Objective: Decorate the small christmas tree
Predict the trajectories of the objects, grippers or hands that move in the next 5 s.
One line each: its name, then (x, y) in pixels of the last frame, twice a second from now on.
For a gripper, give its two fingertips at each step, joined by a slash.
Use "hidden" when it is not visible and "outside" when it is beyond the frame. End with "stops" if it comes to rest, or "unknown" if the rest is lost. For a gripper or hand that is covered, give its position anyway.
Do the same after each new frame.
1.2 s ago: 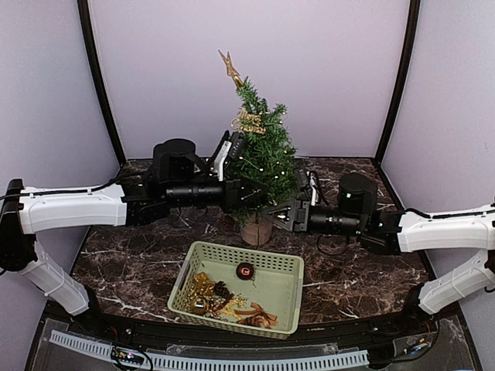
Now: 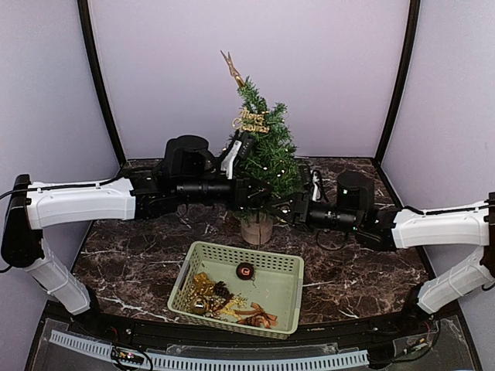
robot's left gripper: (269, 187)/(270, 187) (270, 188)/(270, 188) (272, 185)/(273, 185) (273, 186)/(273, 186) (278, 181)/(278, 181) (277, 183)/(278, 183) (278, 184)/(279, 184) (277, 183)/(280, 185) (269, 180)/(280, 187) (266, 180)/(279, 191) (252, 181)/(264, 196)
robot's right gripper: (267, 206)/(272, 211) (267, 202)/(272, 207) (270, 200)/(275, 205) (271, 200)/(276, 206) (273, 199)/(278, 204) (275, 200)/(280, 205) (273, 200)/(278, 205) (274, 201)/(281, 209) (280, 199)/(290, 209) (285, 197)/(296, 207) (296, 198)/(311, 207)

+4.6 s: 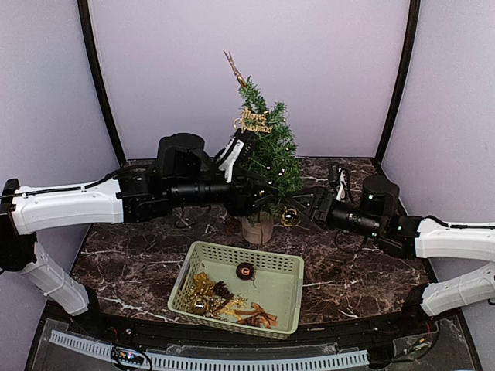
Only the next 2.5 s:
robot's left gripper: (264, 181)/(277, 193) (239, 178)/(251, 192) (179, 149)/(191, 150) (149, 175)/(164, 171) (102, 194)/(120, 188) (104, 201)/(124, 197)
robot's right gripper: (288, 196)/(300, 206) (300, 196)/(318, 205) (316, 162)/(341, 171) (345, 160)/(367, 169) (386, 174)/(409, 183) (389, 190)/(413, 198)

